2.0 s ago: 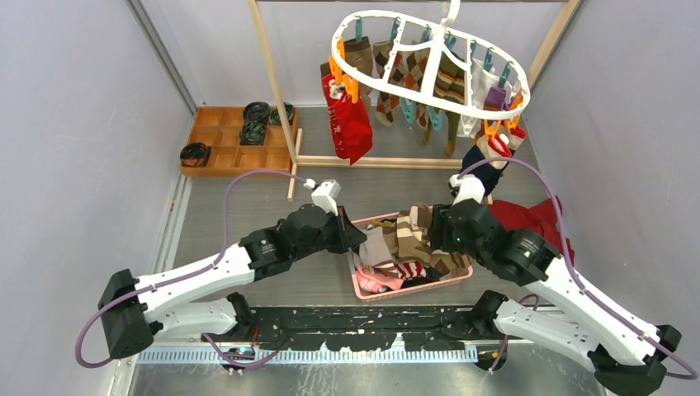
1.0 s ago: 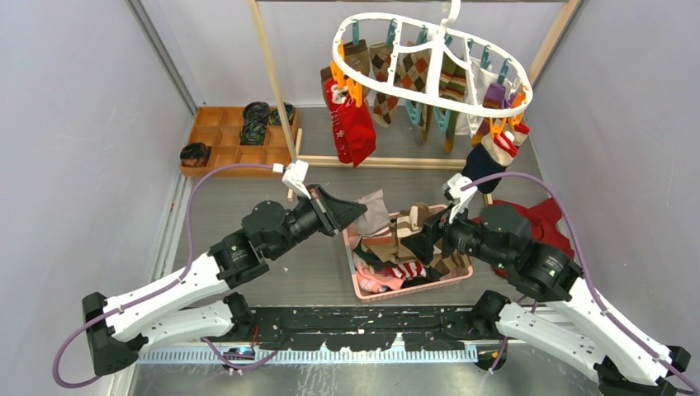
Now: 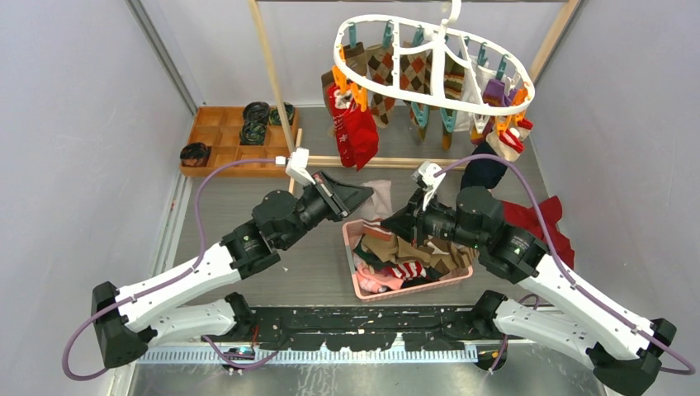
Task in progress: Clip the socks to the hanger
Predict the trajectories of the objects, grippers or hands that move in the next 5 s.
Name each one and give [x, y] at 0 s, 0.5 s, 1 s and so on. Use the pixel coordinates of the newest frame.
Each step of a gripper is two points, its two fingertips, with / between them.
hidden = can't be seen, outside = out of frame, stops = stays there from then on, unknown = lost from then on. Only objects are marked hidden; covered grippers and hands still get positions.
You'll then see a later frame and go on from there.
grey sock with rust-striped cuff: [376, 205] [383, 218] [381, 217] [374, 216] [370, 216] [368, 216] [368, 216] [364, 217] [356, 218] [359, 223] [362, 228]
robot's left gripper: [369, 188]/[370, 188] [336, 214]/[355, 220] [348, 229]/[361, 239] [354, 221]/[363, 231] [353, 221]/[361, 229] [354, 220]/[361, 222] [358, 216]/[360, 215] [358, 205]/[358, 205] [346, 196]/[346, 195] [357, 199]/[357, 198] [362, 200]/[363, 199]
robot's right gripper: [382, 222]/[382, 222] [391, 223]/[391, 223] [384, 214]/[385, 214] [377, 213]/[377, 213] [374, 212]/[374, 212] [373, 212]/[373, 212] [373, 212]/[373, 212] [378, 215]/[383, 215] [394, 222]/[412, 204] [379, 233]/[393, 206] [364, 227]/[371, 213]

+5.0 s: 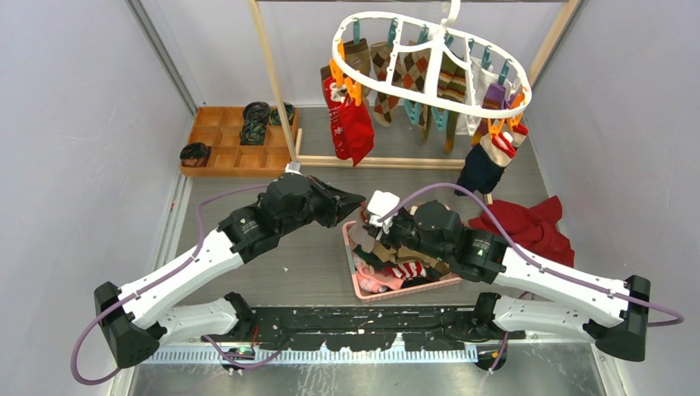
grey sock with rust-striped cuff: [362, 229] [373, 225] [380, 232] [377, 245] [378, 245] [378, 243] [379, 238] [379, 227] [386, 218] [395, 210] [397, 205]
robot's left gripper: [362, 200]/[363, 199] [358, 203]/[361, 192] [341, 200]/[355, 210] [372, 200]/[376, 235] [377, 206]/[377, 240] [381, 209]/[381, 232] [383, 218]/[383, 220] [383, 207]/[383, 208] [394, 195]/[394, 196] [405, 175]/[405, 176] [405, 172]/[406, 173]
robot's right gripper: [365, 225]/[371, 213] [376, 208]/[376, 208] [389, 219]/[389, 219] [379, 236]/[379, 235] [380, 234]/[380, 234] [382, 230]/[382, 229] [387, 222]/[387, 221] [404, 219]/[422, 202] [469, 193]/[497, 180] [463, 163]/[499, 157] [471, 148]/[511, 148]

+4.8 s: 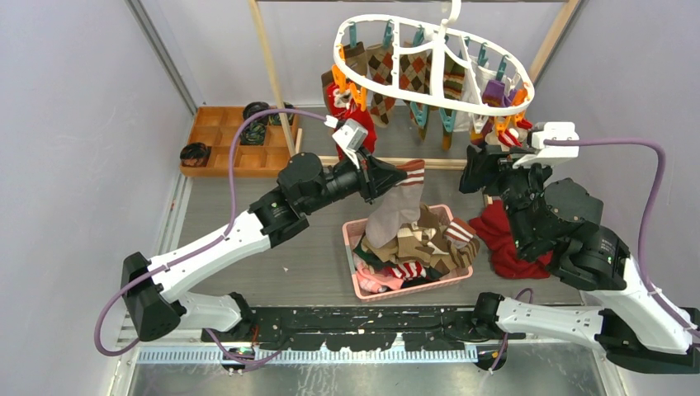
robot's right gripper: [468, 145]/[507, 145] [462, 154]/[504, 152] [462, 142]/[500, 141] [458, 129]/[494, 126] [463, 119]/[492, 117] [465, 114]/[490, 113] [476, 114]/[497, 113] [480, 121]/[509, 120] [483, 116]/[516, 115] [475, 113]/[507, 112] [480, 107]/[503, 106]

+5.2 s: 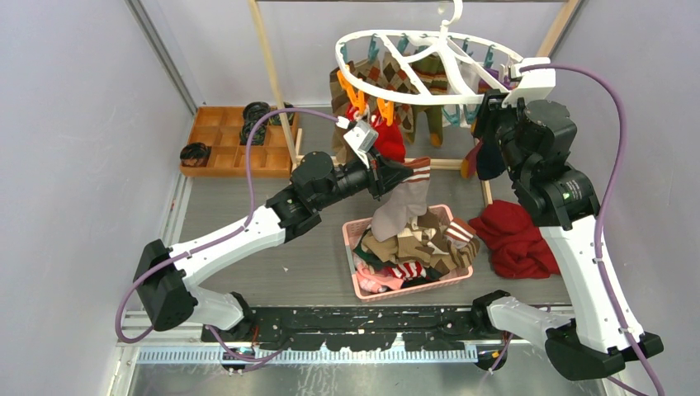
robot's right gripper: [481, 107]/[503, 106] [490, 113]/[524, 113] [479, 111]/[507, 111] [479, 105]/[507, 104] [481, 105]/[507, 104] [491, 104]/[509, 103] [487, 105]/[511, 104] [487, 105]/[507, 104] [494, 104]/[499, 104] [487, 105]/[502, 105] [492, 124]/[530, 124]

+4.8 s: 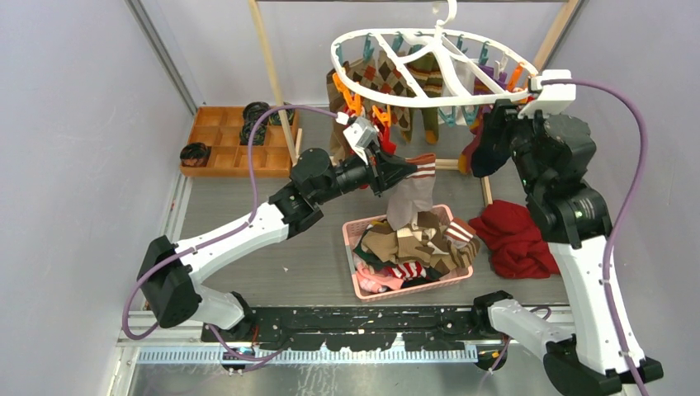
robot's right gripper: [488, 114]/[519, 114] [481, 127]/[519, 125] [474, 117]/[509, 114] [471, 113]/[496, 111] [475, 117]/[505, 114] [475, 120]/[500, 118] [471, 118]/[494, 116] [470, 114]/[493, 112] [473, 105]/[493, 104] [482, 100]/[493, 99] [482, 104]/[491, 104]

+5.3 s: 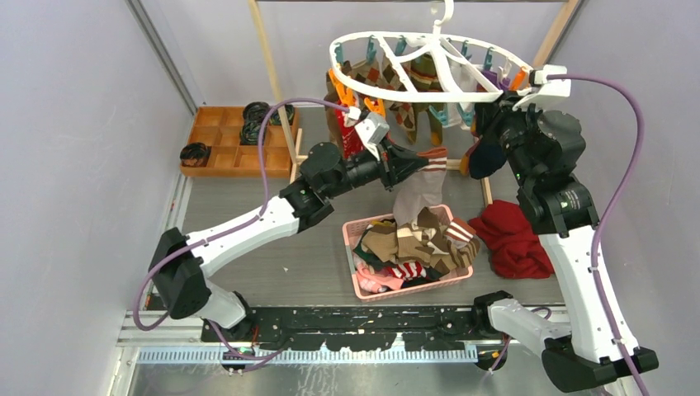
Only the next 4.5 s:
grey sock with rust-striped cuff: [422, 186] [431, 184] [429, 175] [437, 173] stops
white oval clip hanger: [431, 67] [421, 62] [417, 60] stops
robot's left gripper: [427, 159]/[428, 160] [438, 155]/[440, 156] [432, 150]/[433, 150] [439, 141]/[441, 142] [447, 142]/[449, 142] [447, 138]/[448, 138] [452, 142]/[454, 142] stops
robot's right gripper: [478, 104]/[487, 105] [459, 112]/[468, 113] [456, 113]/[465, 114] [455, 115]/[464, 116] [456, 115]/[464, 116] [457, 114]/[465, 116] [458, 114]/[467, 116] [457, 114]/[466, 116] [453, 116]/[469, 119] [455, 117]/[489, 122]

